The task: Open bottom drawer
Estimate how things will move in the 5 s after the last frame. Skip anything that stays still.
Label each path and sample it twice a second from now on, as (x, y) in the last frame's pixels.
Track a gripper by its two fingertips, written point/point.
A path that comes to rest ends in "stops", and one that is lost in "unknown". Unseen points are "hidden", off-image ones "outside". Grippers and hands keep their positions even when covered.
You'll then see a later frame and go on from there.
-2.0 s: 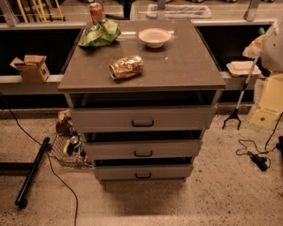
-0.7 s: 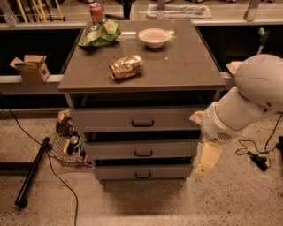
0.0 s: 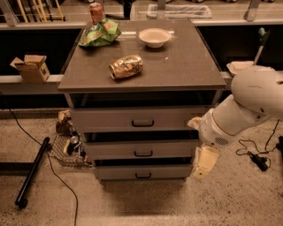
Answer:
robot gripper: (188, 124)/(197, 177) (178, 141)/(186, 189) (167, 154)/(173, 197) (161, 162)/(165, 202) (161, 164)/(166, 202) (165, 168)/(170, 203) (166, 169)/(171, 203) (165, 167)/(169, 201) (162, 164)/(167, 199) (159, 162)/(165, 197) (156, 160)/(162, 193)

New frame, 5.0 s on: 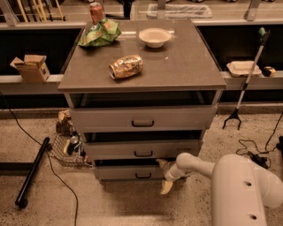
gray drawer with black handle: (143, 170) (143, 170) (143, 170) (143, 171) (143, 175) stops
robot gripper: (156, 160)/(162, 193) (157, 159)/(161, 190) (155, 160)/(159, 190) (154, 164)/(158, 190) (154, 171)/(157, 187) (155, 177)/(157, 186) (156, 180)/(157, 187) (155, 176)/(157, 186) (155, 172)/(159, 189) (154, 166)/(161, 195) (156, 166)/(164, 200)

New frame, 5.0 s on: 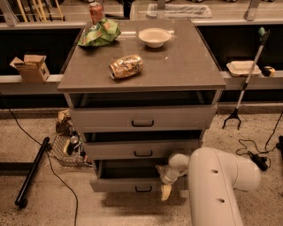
gray drawer with black handle: (143, 176) (143, 176) (143, 177) (143, 180) (144, 183) (143, 183) (143, 184) (143, 185) (143, 186) stops
robot gripper: (156, 166)/(164, 200) (158, 170)/(164, 201) (159, 176)/(163, 198) (160, 182)/(162, 194) (161, 186)/(163, 197) (161, 186)/(162, 197) (161, 188)/(163, 199) (162, 189)/(163, 201) (163, 191)/(164, 203) (163, 193)/(164, 205) (163, 195)/(164, 208)

